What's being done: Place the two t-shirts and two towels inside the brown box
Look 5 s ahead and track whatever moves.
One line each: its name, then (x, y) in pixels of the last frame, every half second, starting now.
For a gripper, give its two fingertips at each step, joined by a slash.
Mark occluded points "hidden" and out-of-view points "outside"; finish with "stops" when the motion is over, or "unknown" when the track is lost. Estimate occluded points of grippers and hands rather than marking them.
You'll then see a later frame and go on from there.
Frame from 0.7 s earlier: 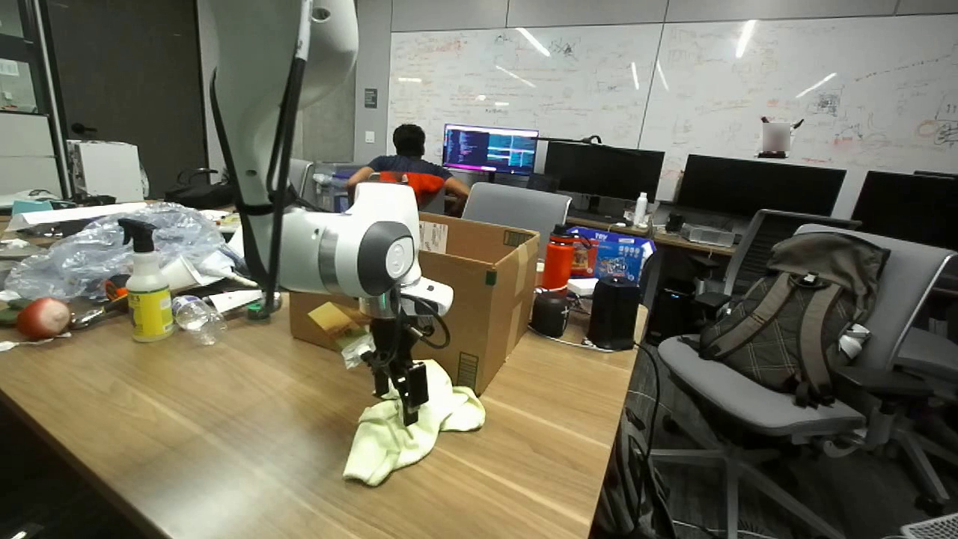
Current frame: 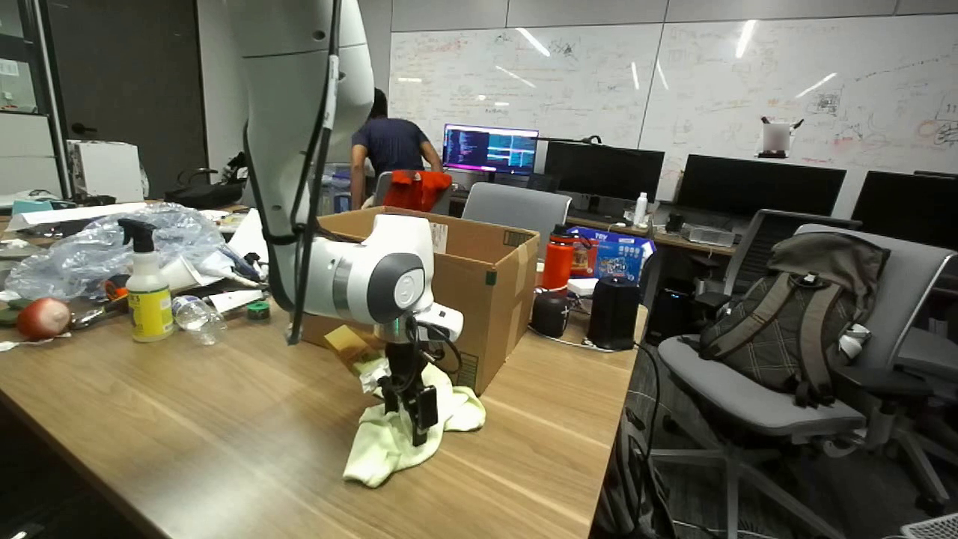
pale yellow-green towel: (410, 422) (415, 418) (418, 396) (419, 333) (420, 250) (421, 166) (417, 175) (413, 206) (409, 237) hidden hidden
gripper: (418, 443)/(391, 416) (418, 432)/(402, 417) (419, 399)/(417, 397) (431, 316)/(429, 315) (432, 201)/(429, 202) (419, 137)/(416, 138) (412, 141)/(408, 142) (407, 150)/(404, 151) (417, 149)/(403, 151) (424, 144)/(391, 150) (414, 142)/(379, 149)

